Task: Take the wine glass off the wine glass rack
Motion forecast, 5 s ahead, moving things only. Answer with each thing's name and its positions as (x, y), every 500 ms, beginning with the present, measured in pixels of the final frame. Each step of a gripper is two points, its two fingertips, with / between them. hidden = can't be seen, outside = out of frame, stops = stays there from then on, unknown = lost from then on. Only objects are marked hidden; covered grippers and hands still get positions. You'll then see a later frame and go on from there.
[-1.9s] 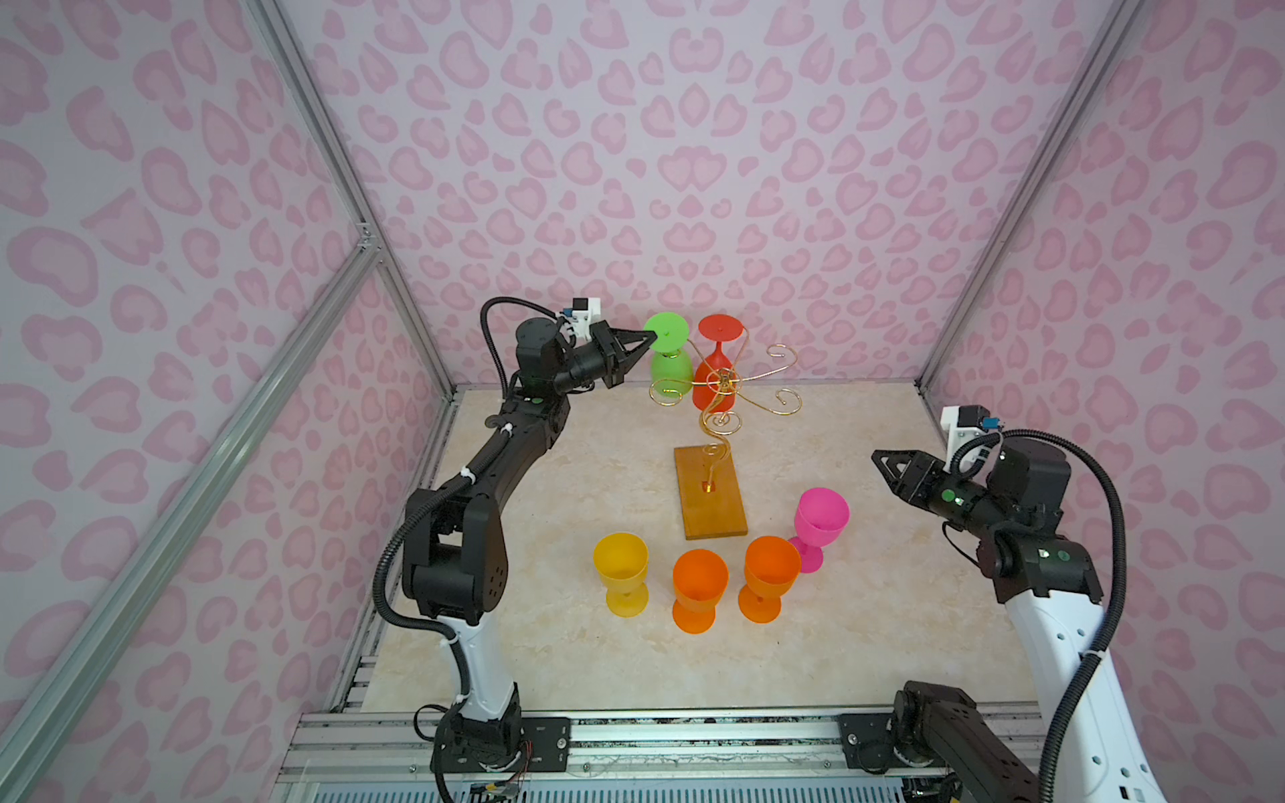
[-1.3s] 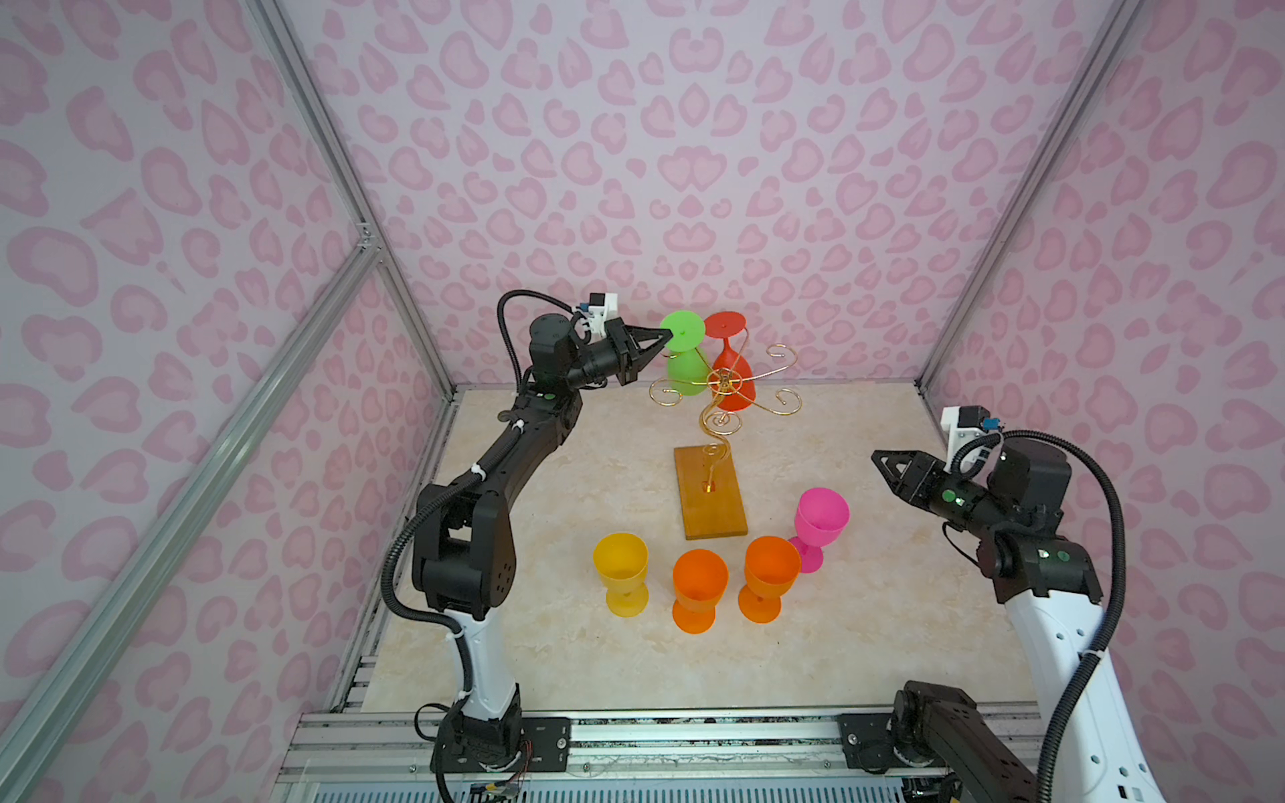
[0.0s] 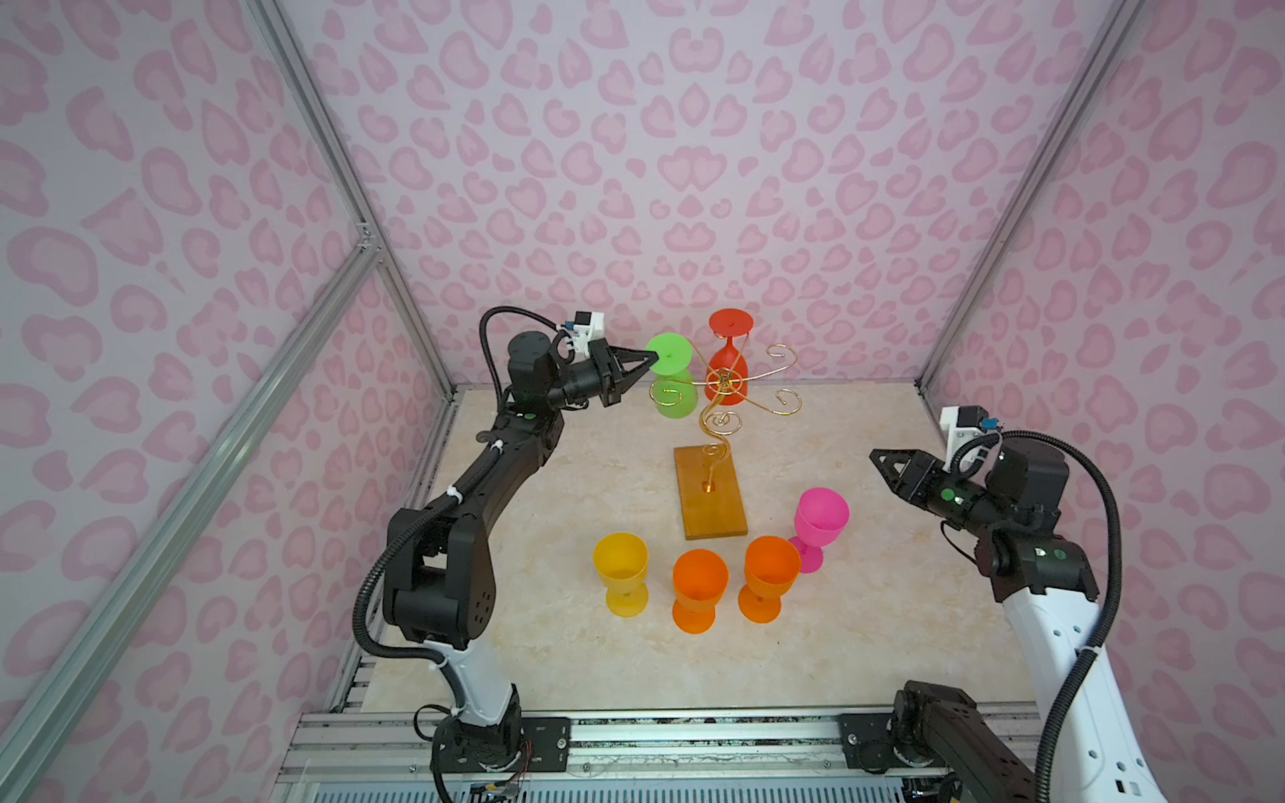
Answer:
green wine glass: (673, 377) (641, 372) (635, 333) (674, 318) (731, 333) (761, 343) (768, 343) (773, 341) (774, 343) (779, 349) (785, 351)
robot's left gripper: (656, 357)/(656, 356) (621, 360)/(621, 358) (602, 319)/(602, 318) (643, 314)/(643, 313) (700, 326)/(699, 325) (716, 329)/(715, 327) (718, 327)/(716, 325) (717, 319)/(715, 318) (714, 313)/(710, 311) stops
robot's right gripper: (873, 453)/(884, 459) (873, 452)/(884, 458) (870, 438)/(879, 444) (831, 406)/(836, 407) (810, 375)/(812, 374) stops

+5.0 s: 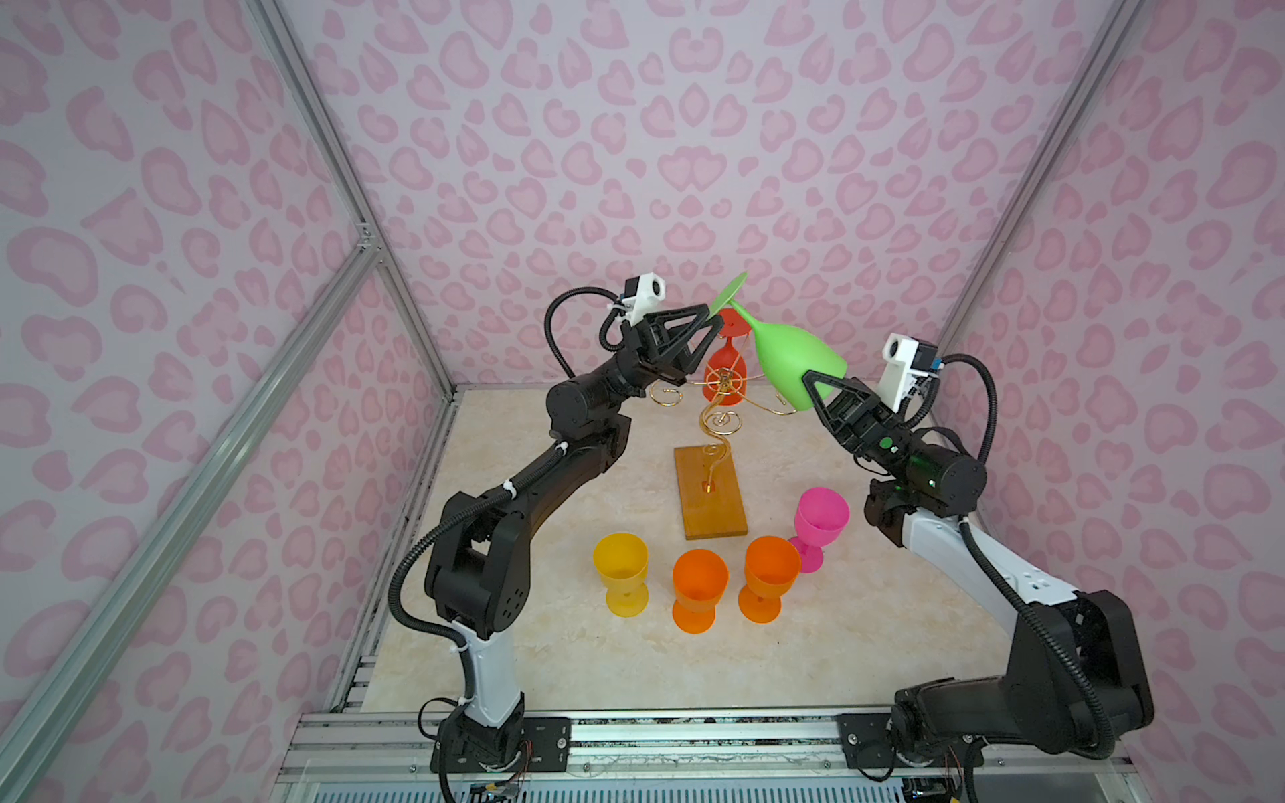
green wine glass: (785, 351) (803, 341) (855, 327) (879, 369) (865, 393) (847, 422) (837, 448) (833, 455) (828, 463) stops
robot's left gripper: (720, 319)/(707, 310) (722, 329)/(702, 316) (730, 342)/(703, 323) (724, 344)/(707, 330) (679, 346)/(687, 342) (657, 356)/(677, 355) (632, 363)/(664, 366) (629, 370)/(663, 373) stops
robot's right gripper: (807, 373)/(807, 373) (821, 360)/(820, 360) (860, 344)/(861, 344) (874, 374)/(874, 375) (862, 396)/(863, 396) (839, 420)/(840, 420) (825, 445)/(826, 445) (816, 461)/(817, 461) (811, 468)/(812, 468) (804, 466)/(810, 465) (801, 457)/(812, 455)

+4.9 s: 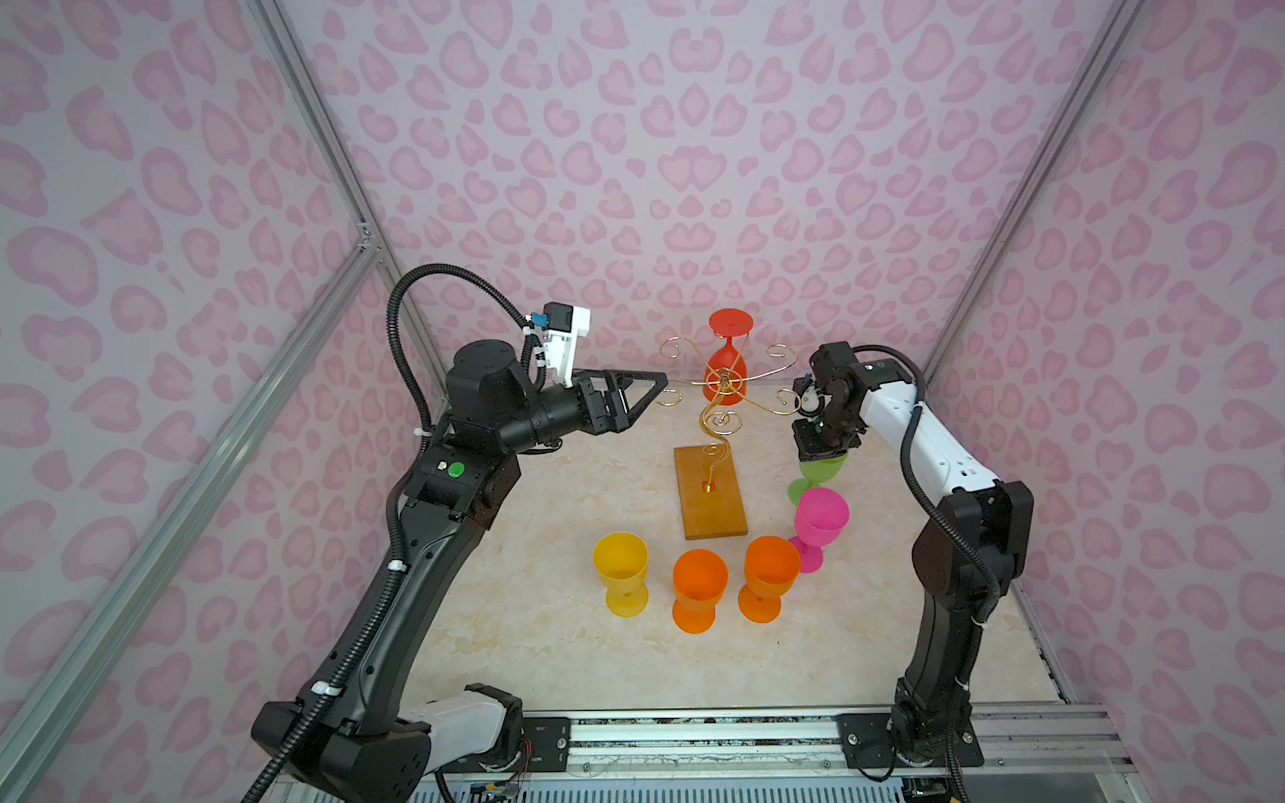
robot's left gripper: (631, 377)/(664, 379) (618, 379)/(656, 377) (593, 377)/(631, 368) (576, 382)/(613, 369) (565, 389)/(606, 378) (567, 394)/(608, 383) stops
robot's right gripper: (801, 458)/(811, 457) (807, 442)/(818, 441) (850, 416)/(863, 418) (838, 344)/(850, 347) (781, 303)/(792, 307) (757, 304)/(771, 310) (744, 314)/(758, 320) (738, 313)/(751, 319) stops

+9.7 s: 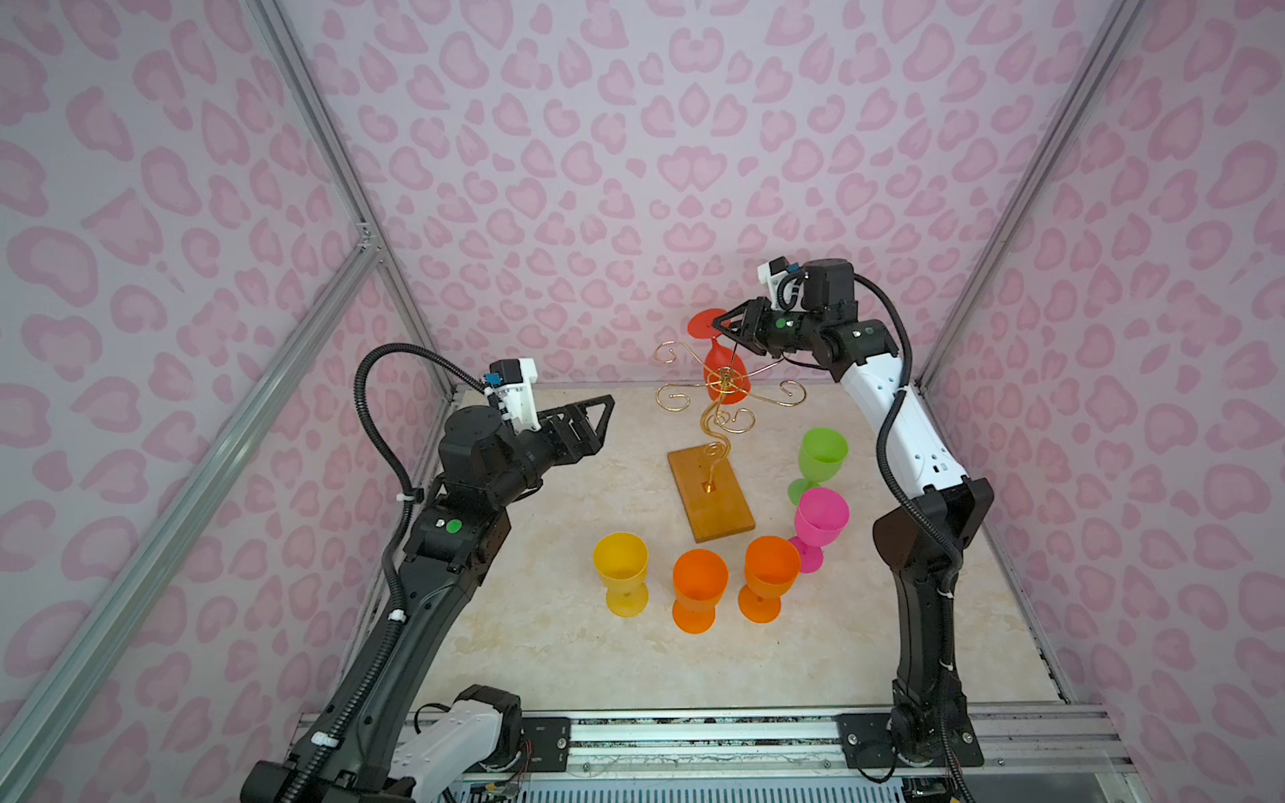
robot's right gripper: (714, 322)/(722, 329) (717, 322)/(720, 325) (719, 322)/(720, 322) (720, 319)/(720, 320) (724, 318)/(724, 318) (717, 318)/(717, 319) (723, 314)/(723, 314) (731, 313)/(731, 314) (736, 308)/(736, 309) (743, 310)/(744, 311) (754, 310)/(754, 310)

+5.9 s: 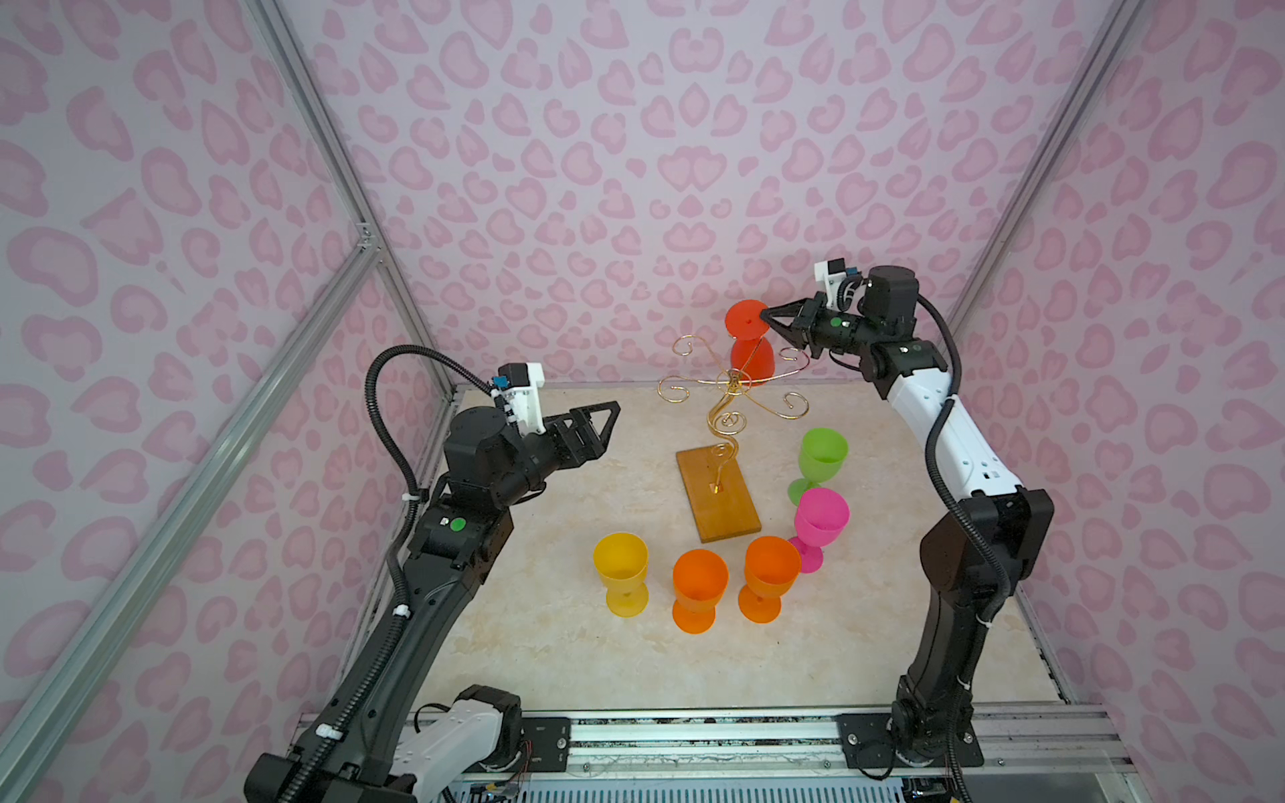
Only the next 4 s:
red wine glass: (751, 341) (739, 342) (726, 343) (713, 338) (698, 318) (680, 286) (660, 297) (664, 329) (663, 335)
robot's left gripper: (580, 415)/(617, 406) (581, 413)/(617, 404) (581, 412)/(617, 404) (580, 413)/(616, 405) (580, 414)/(616, 406) (576, 411)/(614, 405) (592, 392)/(626, 400) (603, 370)/(622, 387) (613, 368)/(624, 385)
robot's right gripper: (760, 314)/(761, 315) (761, 316)/(762, 316) (741, 322)/(742, 323) (725, 309)/(726, 309) (716, 292)/(716, 293) (714, 257)/(714, 258) (708, 276)/(707, 277) (725, 309)/(724, 310) (724, 321)/(723, 321)

